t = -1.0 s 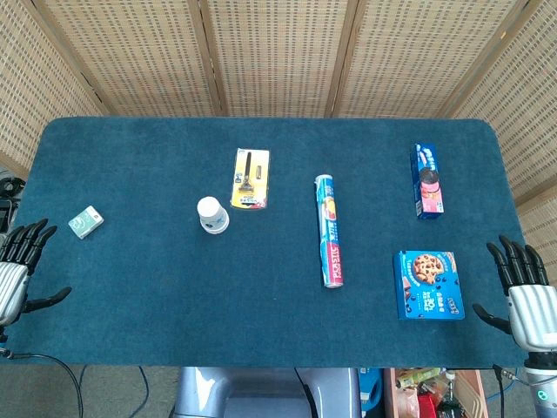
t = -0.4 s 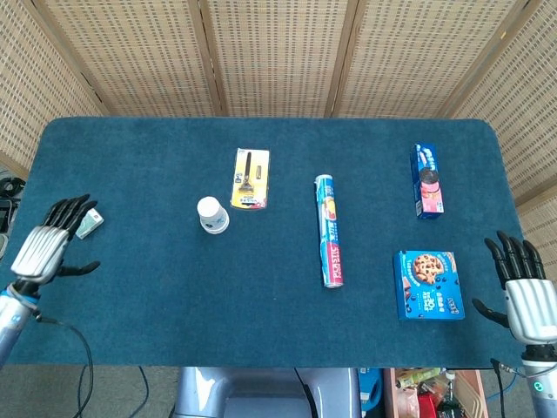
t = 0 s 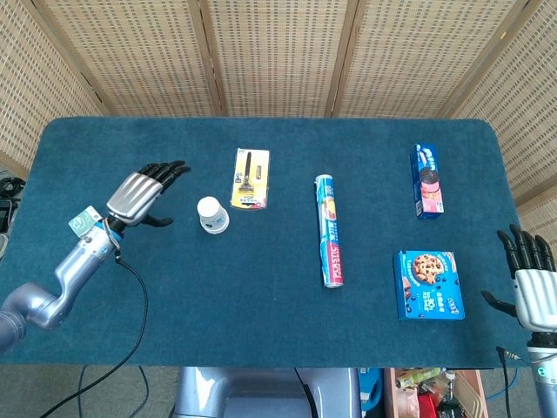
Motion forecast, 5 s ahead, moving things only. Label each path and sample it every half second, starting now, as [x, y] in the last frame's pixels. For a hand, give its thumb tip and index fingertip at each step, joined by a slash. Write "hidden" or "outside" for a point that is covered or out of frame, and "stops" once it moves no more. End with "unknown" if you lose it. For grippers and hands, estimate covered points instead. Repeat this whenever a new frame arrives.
white paper cup with blue flower: [212, 214] [212, 214] [215, 214] [209, 209] [216, 204] [249, 216] [288, 226] [300, 230] stops
white paper cup with green print: [213, 217] [213, 217] [216, 217] [211, 211] [221, 206] [256, 218] [294, 228] [307, 233] [309, 236] [312, 237] [314, 238]
left robot hand: [172, 220]/[191, 168] [193, 221]/[208, 185] [207, 223]/[219, 195] [203, 218]/[209, 190] [205, 211]/[203, 182] [236, 222]/[237, 193] [274, 230]/[275, 202] [287, 234]/[288, 206] [290, 237]/[291, 209] stops
right robot hand: [482, 292]/[498, 231] [488, 292]/[505, 232] [488, 292]/[506, 232] [486, 292]/[502, 231] [471, 285]/[477, 231] [439, 265]/[431, 232] [389, 255]/[377, 232] [355, 253]/[340, 235] [335, 252]/[321, 237] [331, 252]/[312, 236] [333, 252]/[315, 237]

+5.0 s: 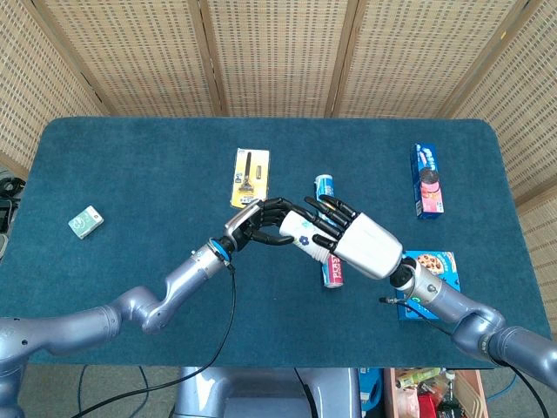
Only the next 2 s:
white paper cup with blue flower: [305, 234] [278, 212] [205, 193] [178, 218] [183, 225]
white paper cup with green print: [312, 238] [342, 243] [394, 242] [394, 246] [360, 251]
left robot hand: [294, 239]/[293, 210] [268, 218]/[265, 191] [198, 201]/[197, 174] [171, 226]/[176, 200] [132, 228]/[124, 171]
right robot hand: [332, 253]/[313, 237] [359, 250]/[344, 233] [406, 246]/[392, 227] [405, 247]/[390, 228] [447, 244]/[452, 194]

